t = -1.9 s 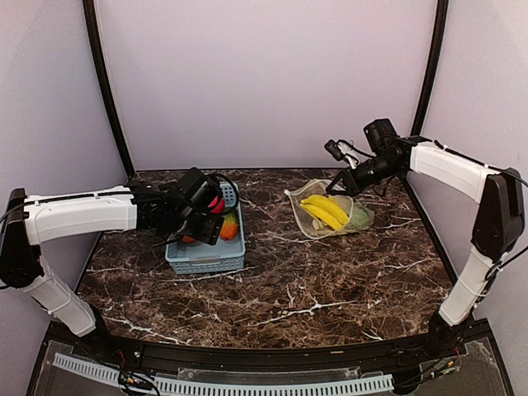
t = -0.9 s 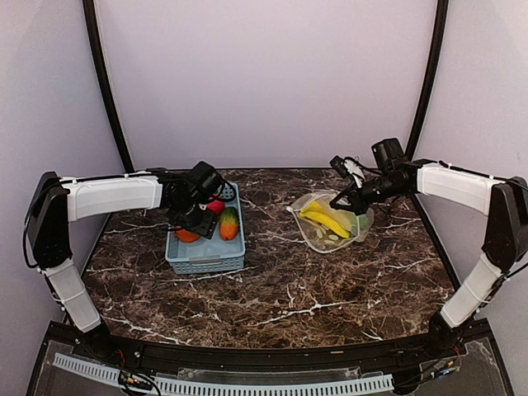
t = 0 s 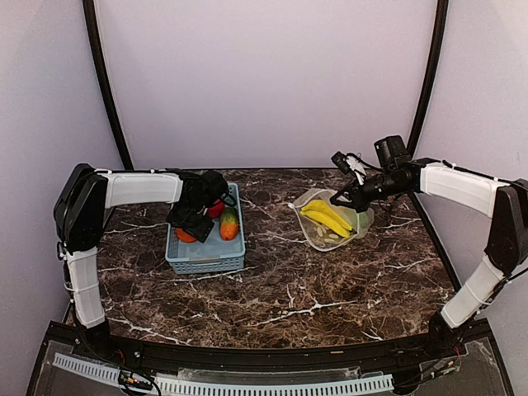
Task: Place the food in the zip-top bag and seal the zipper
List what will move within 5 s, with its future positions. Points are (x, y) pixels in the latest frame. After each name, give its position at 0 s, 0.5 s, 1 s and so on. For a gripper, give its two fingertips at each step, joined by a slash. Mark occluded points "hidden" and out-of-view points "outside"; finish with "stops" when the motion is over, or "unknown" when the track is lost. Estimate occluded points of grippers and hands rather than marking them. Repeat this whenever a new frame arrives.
orange fruit: (187, 231) (191, 228) (196, 223) (242, 201) (310, 193) (340, 206) (339, 205) (327, 227) (340, 212) (344, 219) (346, 223)
clear zip-top bag: (332, 219) (332, 219) (332, 218) (332, 213) (333, 209) (333, 210) (334, 208) (329, 213) (341, 190) (345, 201) (345, 204)
yellow bananas: (327, 217) (327, 217) (327, 217) (326, 219) (323, 225) (323, 228) (330, 226) (317, 223) (324, 205) (336, 208) (339, 210)
light green round fruit: (359, 220) (359, 220) (359, 220) (354, 220) (344, 223) (346, 222) (353, 223) (345, 220) (352, 207) (364, 212) (364, 213)
robot's left gripper: (178, 223)/(200, 236) (183, 220)/(202, 231) (184, 220)/(204, 231) (225, 186)/(249, 196) (293, 186)/(314, 200) (329, 198)/(347, 213) (325, 201)/(346, 215) (329, 187)/(355, 204) (279, 167)/(308, 187) (217, 215)/(244, 223) (213, 224)/(237, 227)
robot's right gripper: (332, 201)/(332, 201) (332, 201)/(332, 201) (332, 201)/(332, 201) (333, 185)/(333, 185) (334, 179)/(335, 179) (334, 175)/(334, 175) (333, 172)/(334, 172) (331, 174)/(331, 174) (348, 153)/(348, 153) (349, 172)/(349, 172) (349, 173)/(350, 173)

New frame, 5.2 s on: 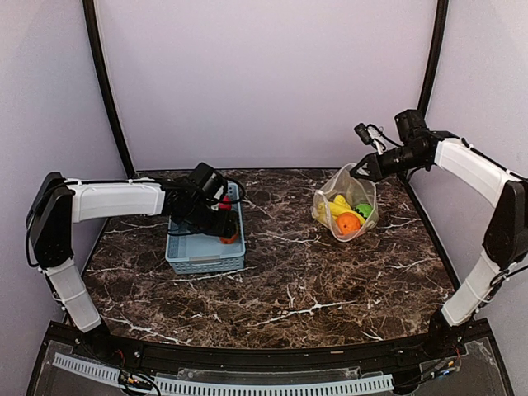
orange fruit: (347, 224) (349, 226) (350, 226) (350, 226) (350, 226) (350, 226) (350, 227) (350, 228) (345, 229) (334, 227) (328, 230)
green-orange mango: (229, 227) (229, 227) (228, 227) (226, 227) (220, 223) (247, 194) (306, 189) (337, 201) (343, 209) (334, 198) (341, 209)
clear zip-top bag: (346, 205) (347, 205) (347, 205) (347, 205) (347, 205) (347, 205) (347, 206) (347, 207) (343, 207) (340, 206) (336, 209)
yellow bananas: (340, 211) (341, 212) (342, 213) (342, 213) (342, 213) (342, 213) (342, 213) (342, 215) (339, 217) (337, 217) (331, 219)
light green round fruit: (363, 213) (364, 213) (364, 214) (364, 214) (364, 214) (364, 214) (364, 214) (364, 214) (359, 217) (361, 221) (357, 231)
robot's left gripper: (212, 229)/(235, 231) (212, 228)/(234, 230) (217, 226)/(238, 228) (218, 229)/(236, 231) (211, 226)/(228, 228) (231, 197)/(248, 198) (306, 187)/(321, 192) (333, 213)/(348, 216) (334, 216)/(351, 214) (324, 204)/(340, 196) (326, 203)/(345, 185)
robot's right gripper: (351, 174)/(351, 173) (353, 175)/(353, 175) (353, 174)/(353, 174) (353, 175)/(353, 175) (353, 175)/(353, 174) (353, 175)/(353, 174) (352, 175)/(352, 175) (352, 175)/(352, 175) (349, 171)/(349, 171) (341, 173)/(341, 173) (340, 174)/(340, 174)

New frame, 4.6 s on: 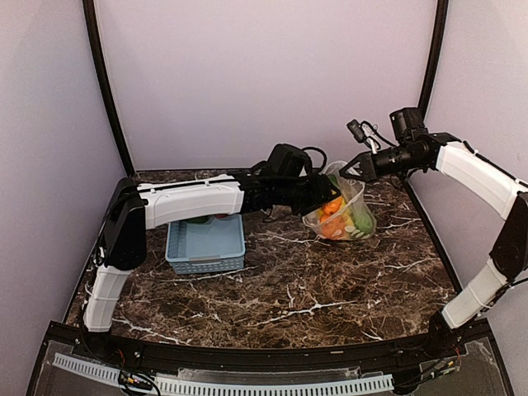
orange fruit: (332, 227) (327, 231) (339, 227) (356, 220) (358, 227) (357, 231) stops
green-orange mango: (332, 196) (342, 212) (352, 209) (362, 201) (364, 203) (364, 205) stops
red apple: (219, 205) hidden hidden (219, 205) (219, 205) (219, 205) (220, 205) (221, 204) (221, 203) (215, 210) (198, 230)
clear zip-top bag: (339, 206) (335, 210) (342, 205) (353, 198) (353, 208) (351, 213) stops
yellow bananas: (337, 217) (330, 219) (334, 215) (341, 210) (348, 214) stops
light green round fruit: (361, 221) (356, 233) (359, 226) (365, 213) (369, 214) stops
robot's left gripper: (324, 204)/(340, 195) (326, 203)/(345, 185) (336, 202)/(356, 191) (254, 182)/(282, 184) (206, 200)/(235, 202) (203, 196)/(228, 197) (207, 202)/(229, 202) (210, 204)/(229, 203) (207, 200)/(225, 200) (205, 198)/(223, 197) (229, 186)/(250, 190)
robot's right gripper: (341, 173)/(341, 173) (340, 174)/(340, 174) (346, 173)/(346, 173) (360, 162)/(360, 162) (353, 184)/(353, 184) (354, 182)/(354, 182) stops

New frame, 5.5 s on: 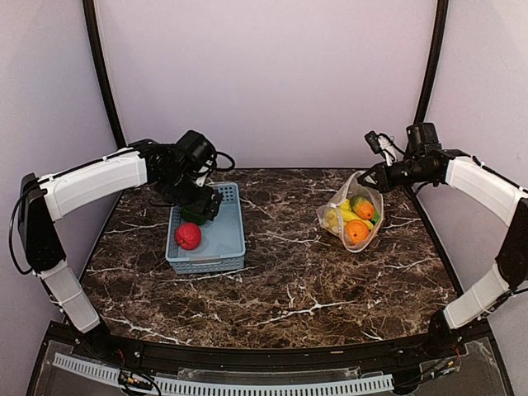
orange fruit: (356, 233) (356, 233) (356, 233) (356, 233) (354, 235) (352, 237) (348, 237) (333, 236) (328, 238) stops
green-orange mango: (362, 208) (362, 208) (362, 208) (362, 208) (357, 212) (352, 215) (351, 216) (345, 217) stops
red apple: (188, 236) (189, 238) (190, 238) (190, 233) (244, 211) (309, 193) (348, 204) (337, 207) (326, 213) stops
clear zip-top bag: (351, 213) (351, 214) (352, 214) (352, 214) (349, 214) (346, 215) (344, 215) (340, 216) (338, 218) stops
yellow bananas: (348, 218) (348, 218) (349, 218) (349, 218) (342, 222) (335, 227) (333, 229) (334, 231) (334, 233) (331, 231) (329, 229)
light green round fruit: (370, 216) (370, 216) (370, 217) (370, 217) (366, 220) (361, 224) (360, 226) (361, 235) stops
robot's left gripper: (185, 201)/(216, 213) (179, 223)/(205, 236) (179, 230)/(205, 243) (182, 227)/(202, 239) (211, 191)/(234, 201) (306, 191)/(325, 206) (338, 202)/(359, 211) (322, 203)/(345, 211) (311, 198)/(342, 210) (325, 195)/(354, 208) (299, 202)/(326, 221)
robot's right gripper: (359, 180)/(359, 180) (359, 181)/(359, 181) (360, 181)/(360, 181) (360, 182)/(360, 182) (359, 176)/(359, 176) (347, 177)/(347, 177) (346, 177)/(347, 177) (342, 181)/(342, 181) stops

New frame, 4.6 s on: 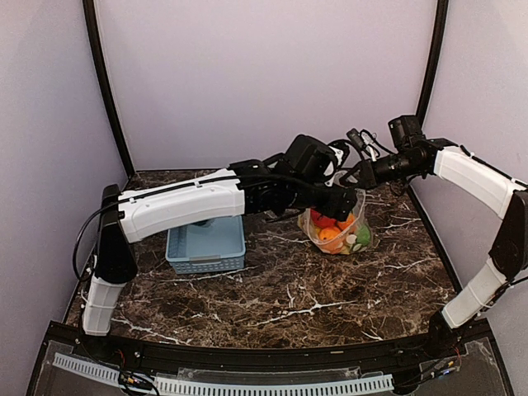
green bell pepper: (195, 213) hidden (195, 213) (195, 213) (195, 213) (195, 213) (199, 213) (209, 214) (229, 214) (243, 208) (296, 205)
robot's left gripper: (324, 188)/(354, 202) (286, 207)/(312, 228) (212, 192)/(245, 209) (181, 202)/(213, 206) (183, 201)/(213, 200) (183, 212)/(212, 206) (186, 213)/(211, 206) (195, 213)/(215, 210) (223, 211)/(245, 212) (234, 202)/(256, 204) (285, 196)/(305, 202)
robot's right gripper: (341, 182)/(341, 182) (341, 184)/(341, 184) (342, 186)/(342, 186) (343, 185)/(344, 185) (345, 187)/(345, 187) (345, 188)/(345, 188) (344, 189)/(345, 189) (341, 194)/(342, 194) (341, 193)/(341, 193) (342, 192)/(342, 192) (344, 188)/(345, 188)

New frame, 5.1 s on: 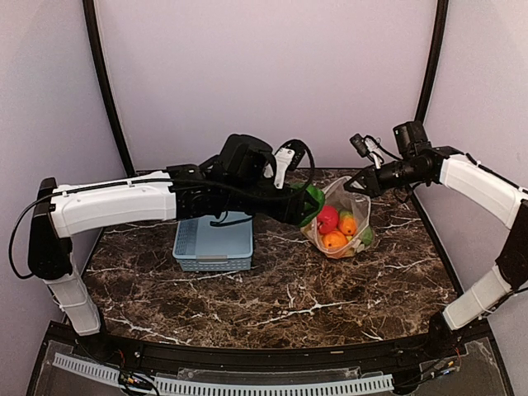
red apple: (326, 219) hidden hidden hidden (329, 228) (330, 230) (328, 231) (328, 233) (328, 233) (327, 232) (325, 226)
green bell pepper: (306, 205) (344, 218) (341, 220) (332, 233) (341, 238) (353, 245) (351, 248) (351, 248) (351, 248) (350, 247) (352, 238)
robot's left gripper: (297, 198)/(317, 207) (336, 212)/(355, 222) (330, 217)/(351, 224) (322, 212)/(354, 218) (307, 190)/(338, 205) (284, 216)/(301, 238) (300, 219)/(308, 236) (312, 220)/(321, 239) (315, 222)/(323, 241) (317, 224)/(320, 232) (317, 227)/(317, 228)

